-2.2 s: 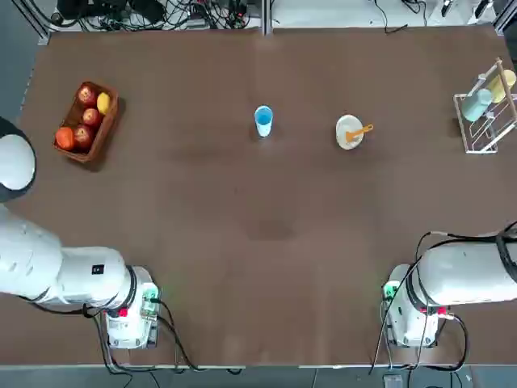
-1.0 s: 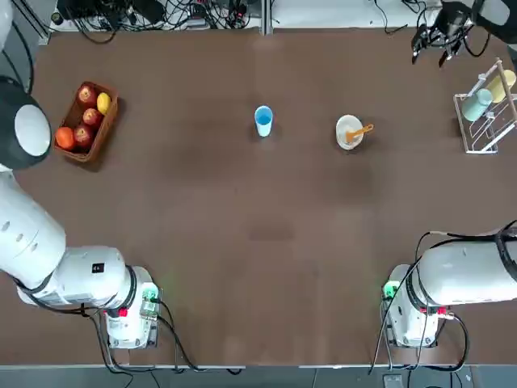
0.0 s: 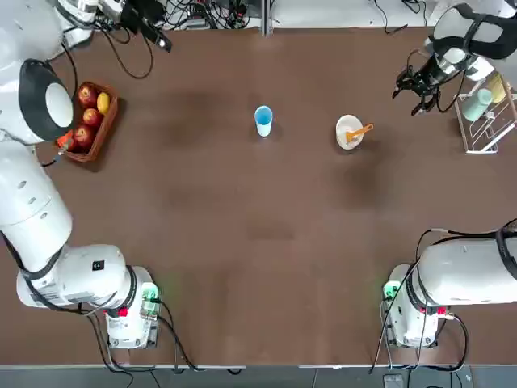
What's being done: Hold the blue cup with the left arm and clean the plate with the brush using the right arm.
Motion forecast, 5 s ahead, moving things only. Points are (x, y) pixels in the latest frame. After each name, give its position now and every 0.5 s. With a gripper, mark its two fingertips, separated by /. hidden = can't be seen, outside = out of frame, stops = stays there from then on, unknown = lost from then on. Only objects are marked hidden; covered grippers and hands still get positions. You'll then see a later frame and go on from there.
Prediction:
left gripper: (171, 44)/(168, 51) (199, 67)/(195, 82) (218, 83)/(215, 102) (232, 94)/(230, 115) (242, 103)/(241, 125) (251, 108)/(250, 130) (256, 111)/(255, 133) (259, 111)/(258, 133) (263, 111)/(261, 133) stops
right gripper: (393, 98)/(412, 115) (382, 110)/(398, 129) (375, 112)/(388, 129) (369, 116)/(381, 131) (363, 121)/(373, 135) (361, 123)/(368, 136) (360, 125)/(366, 136) (361, 126)/(366, 135) stops

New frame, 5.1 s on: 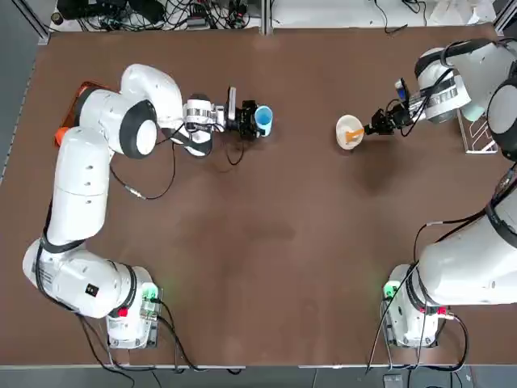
orange-handled brush: (355, 134) (355, 134) (354, 133) (353, 127) (351, 120) (345, 118) (330, 116) (316, 114) (301, 112) (293, 110) (284, 109)
right gripper: (364, 128)/(365, 133) (364, 128)/(365, 132) (363, 126)/(365, 130) (363, 120)/(365, 124) (360, 112)/(362, 116) (355, 108)/(358, 112) (340, 105)/(343, 109) (325, 102)/(328, 106) (309, 99)/(313, 103) (300, 98)/(304, 101) (291, 97)/(295, 99)

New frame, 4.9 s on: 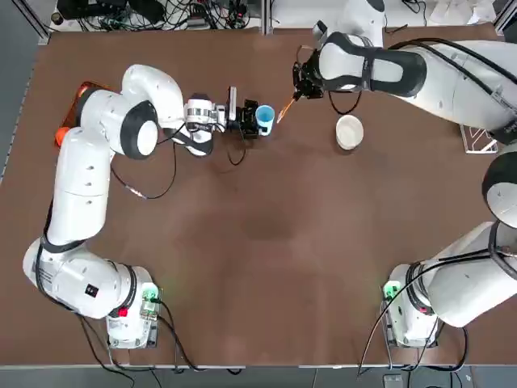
orange-handled brush: (286, 108) (279, 107) (275, 104) (273, 102) (272, 102) (272, 104) (271, 104) (269, 104) (269, 106) (271, 109) (271, 112)
right gripper: (293, 97)/(296, 99) (285, 95)/(288, 97) (279, 93)/(283, 94) (276, 91)/(280, 93) (275, 92)/(278, 94) (274, 95)/(278, 96) (273, 95)/(276, 96) (271, 95)/(275, 96) (271, 96)/(274, 98) (272, 100)/(275, 102) (272, 103)/(275, 105)

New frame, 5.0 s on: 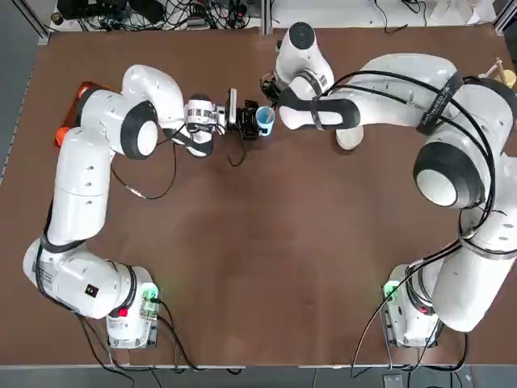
right gripper: (272, 103)/(275, 105) (271, 107)/(274, 108) (266, 105)/(269, 107) (268, 99)/(271, 101) (269, 103)/(272, 105) (269, 108)/(272, 109) (266, 107)/(270, 109) (269, 107)/(272, 109) (272, 108)/(275, 109) (272, 104)/(275, 106) (273, 92)/(277, 94)

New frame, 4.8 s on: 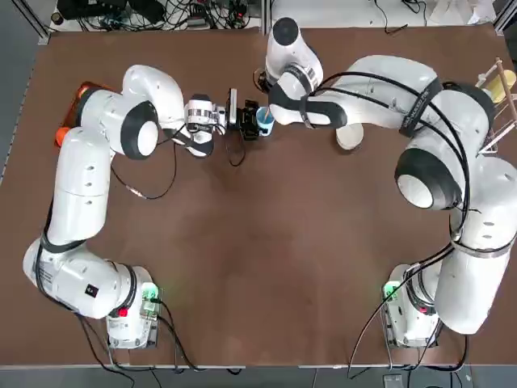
orange-handled brush: (269, 110) (273, 95) (293, 75) (314, 72) (335, 76) (352, 82) (357, 90) (363, 98) (367, 99) (366, 101) (364, 104)
left gripper: (267, 117)/(267, 131) (267, 117)/(267, 131) (267, 117)/(267, 131) (267, 112)/(266, 134) (266, 111)/(265, 135) (264, 110)/(263, 135) (261, 109)/(259, 134) (258, 108)/(255, 133) (245, 103)/(243, 128) (223, 98)/(220, 123) (195, 88)/(190, 112)
right gripper: (271, 99)/(275, 101) (276, 82)/(279, 83) (296, 61)/(300, 63) (317, 58)/(320, 59) (339, 61)/(342, 62) (356, 65)/(360, 67) (363, 74)/(366, 75) (369, 82)/(372, 83) (376, 83)/(379, 86) (376, 86)/(380, 89) (375, 90)/(378, 93)

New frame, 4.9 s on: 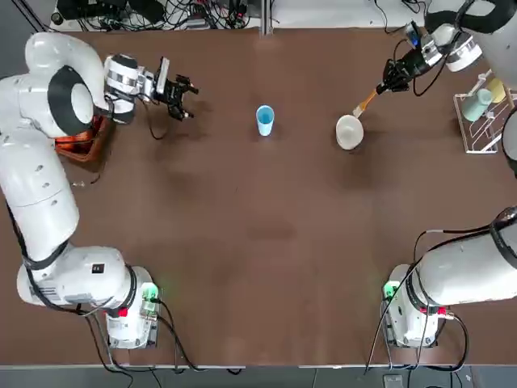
orange-handled brush: (365, 104) (361, 103) (358, 108) (357, 117) (355, 125) (354, 127) (354, 130) stops
left gripper: (199, 91)/(193, 116) (182, 76)/(177, 98) (170, 68)/(166, 86) (157, 59)/(154, 77) (144, 50)/(144, 67) (135, 39)/(141, 53) (130, 25)/(131, 39) (115, 16)/(113, 29) outside outside outside
right gripper: (376, 90)/(379, 93) (372, 91)/(375, 95) (370, 95)/(372, 99) (368, 106)/(371, 110) (366, 115)/(369, 120) (365, 117)/(367, 122) (364, 120)/(366, 125) (363, 124)/(365, 129) (362, 127)/(364, 133) (361, 127)/(366, 137) (362, 122)/(369, 137)

